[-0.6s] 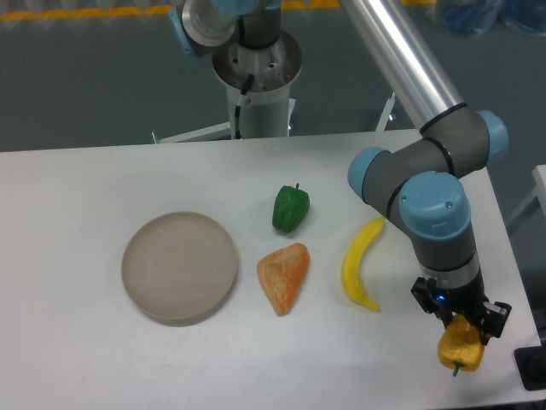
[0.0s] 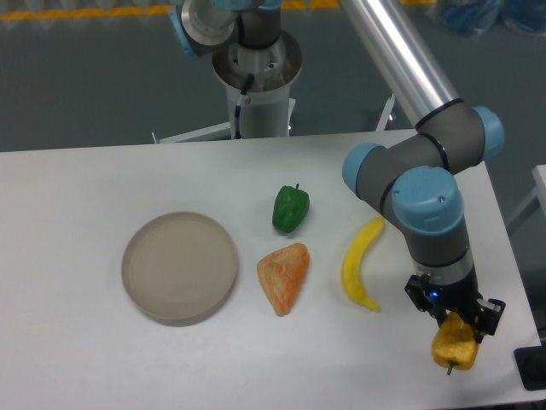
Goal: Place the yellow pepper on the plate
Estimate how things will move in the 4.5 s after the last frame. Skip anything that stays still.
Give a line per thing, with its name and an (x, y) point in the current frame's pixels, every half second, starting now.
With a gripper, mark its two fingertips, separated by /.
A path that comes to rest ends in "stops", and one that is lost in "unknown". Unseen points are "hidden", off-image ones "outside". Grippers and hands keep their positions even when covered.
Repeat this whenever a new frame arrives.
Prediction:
yellow bell pepper: (455, 342) (368, 296) (280, 249) (217, 248) (190, 261) stops
gripper: (477, 338)/(452, 329) (429, 282)/(403, 278) (307, 234)/(284, 232) (207, 248)/(187, 246) (203, 251)/(184, 250) (209, 252)/(177, 249) (214, 248)/(169, 245) (283, 245)/(237, 239) (383, 234)/(336, 222) (391, 237)/(345, 222)

